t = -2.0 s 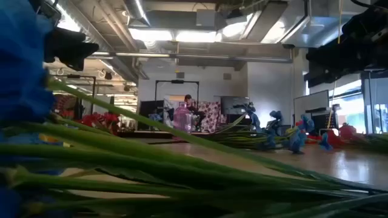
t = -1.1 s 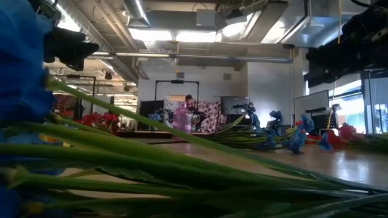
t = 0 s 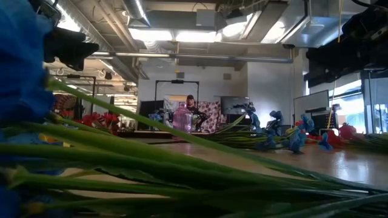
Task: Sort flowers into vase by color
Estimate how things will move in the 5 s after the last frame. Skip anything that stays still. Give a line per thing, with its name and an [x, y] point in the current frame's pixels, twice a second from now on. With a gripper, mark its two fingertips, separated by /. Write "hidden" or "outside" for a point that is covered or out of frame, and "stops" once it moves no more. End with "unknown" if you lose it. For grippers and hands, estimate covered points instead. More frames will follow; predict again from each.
yellow tulip: hidden hidden hidden hidden hidden hidden [249, 99] [217, 41] [184, 50] [183, 59] [180, 69]
robot's left gripper: [97, 47]/[83, 38] [97, 47]/[83, 38] [97, 47]/[83, 38] [97, 47]/[83, 38] [97, 47]/[83, 38] [97, 47]/[83, 38] [94, 21]/[79, 9] [91, 12]/[75, 1] [94, 24]/[79, 14] [94, 37]/[79, 27] [93, 50]/[77, 40]
robot's right gripper: [308, 55]/[307, 56] [317, 47]/[315, 49] [283, 83]/[288, 88] [269, 126]/[281, 128] [278, 131]/[291, 132] [279, 137]/[286, 138] [240, 91]/[240, 91] [208, 41]/[209, 41] [186, 44]/[186, 44] [182, 53]/[182, 54] [177, 68]/[180, 69]

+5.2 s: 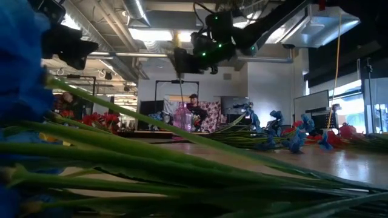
yellow tulip: hidden hidden hidden hidden [367, 126] [329, 108] [256, 82] [208, 61] [189, 52] [187, 66] [187, 74]
blue flower bunch: [258, 134] [258, 134] [258, 134] [257, 135] [257, 136] [236, 134] [208, 131] stops
robot's left gripper: [96, 48]/[81, 37] [96, 43]/[81, 30] [82, 27]/[59, 12] [75, 50]/[49, 39] [74, 53]/[48, 43] [75, 55]/[50, 46] [87, 33]/[67, 22] [89, 33]/[70, 19] [91, 35]/[74, 21] [97, 40]/[84, 30] [98, 81]/[85, 75]
robot's right gripper: [179, 71]/[183, 72] [188, 75]/[198, 78] [233, 79]/[246, 82] [382, 99]/outside outside outside [269, 88]/[269, 88] [193, 46]/[193, 46] [188, 59]/[188, 59] [186, 74]/[189, 75] [192, 56]/[201, 60]

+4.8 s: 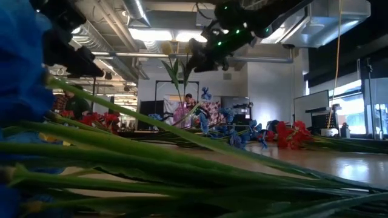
yellow tulip: [58, 141] [58, 141] [74, 124] [115, 81] [157, 38] [186, 27] [196, 35] [209, 40] [200, 49] [195, 62] [195, 76]
robot's left gripper: [101, 75]/[88, 69] [77, 96]/[58, 91] [59, 144]/[41, 144] [95, 112]/[95, 112] [171, 1]/[171, 1] outside [191, 9]/[192, 6] [168, 42]/[167, 37] [155, 65]/[152, 60] [158, 59]/[157, 53] [157, 95]/[157, 93]
robot's right gripper: [188, 69]/[196, 72] [198, 33]/[206, 38] [211, 23]/[218, 29] [223, 24]/[228, 30] [198, 41]/[202, 47] [187, 9]/[190, 21] [188, 24]/[188, 26] [206, 37]/[206, 38] [192, 44]/[192, 44] [187, 58]/[187, 59] [191, 52]/[198, 57]

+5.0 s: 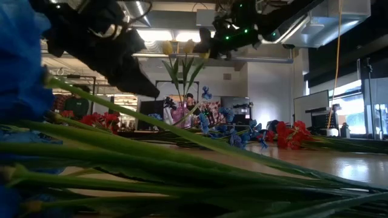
blue flower bunch: [206, 131] [206, 131] [207, 132] hidden hidden hidden hidden [185, 3] [186, 6] [198, 8] [237, 4]
robot's left gripper: [157, 97]/[158, 96] [156, 129]/[156, 128] [167, 143]/[168, 144] [190, 38]/[190, 38] outside outside outside outside outside [201, 14]/[201, 5] outside
robot's right gripper: [192, 52]/[200, 56] [194, 37]/[205, 43] [206, 23]/[217, 25] outside/[236, 11] [247, 22]/[246, 38] outside/[212, 2] outside/[227, 14] outside/[209, 14] outside outside outside

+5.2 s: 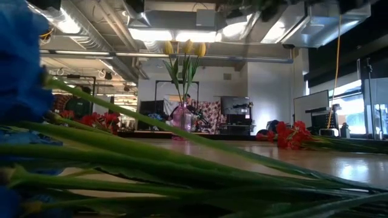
robot's right gripper: outside outside outside outside outside outside outside outside outside outside/[351, 2] outside

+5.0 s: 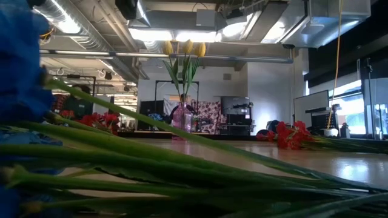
blue flower bunch: [121, 154] [121, 154] [121, 154] [121, 156] [142, 162] [197, 154] [216, 142] [221, 109] [230, 51] hidden hidden
robot's right gripper: outside outside outside [256, 14]/[207, 59] outside/[283, 187] [273, 119]/[255, 118] [210, 128]/[212, 127] [207, 152]/[208, 150] [222, 55]/[221, 56] outside outside

